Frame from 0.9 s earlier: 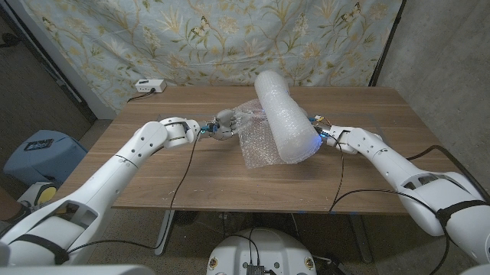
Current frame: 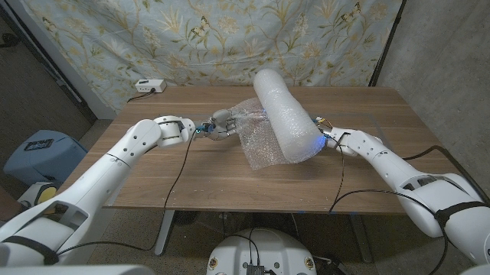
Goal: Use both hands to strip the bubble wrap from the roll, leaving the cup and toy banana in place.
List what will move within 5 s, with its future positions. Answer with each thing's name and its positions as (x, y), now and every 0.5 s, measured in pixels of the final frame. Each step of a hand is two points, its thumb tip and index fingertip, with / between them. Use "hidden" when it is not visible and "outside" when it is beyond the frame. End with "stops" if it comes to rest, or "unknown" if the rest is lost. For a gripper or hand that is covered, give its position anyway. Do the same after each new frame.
left robot hand: (242, 115)/(246, 117) (240, 114)/(243, 117) (238, 114)/(241, 117) (236, 114)/(240, 117) (234, 113)/(238, 116) (232, 113)/(237, 116) (230, 114)/(235, 117) (228, 114)/(233, 118) stops

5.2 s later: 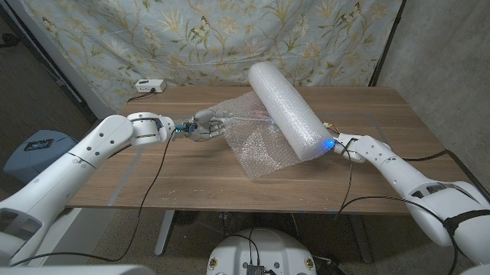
left robot hand: (224, 114)/(229, 117) (222, 113)/(227, 116) (220, 112)/(225, 115) (217, 110)/(223, 113) (216, 109)/(221, 112) (214, 108)/(220, 111) stops

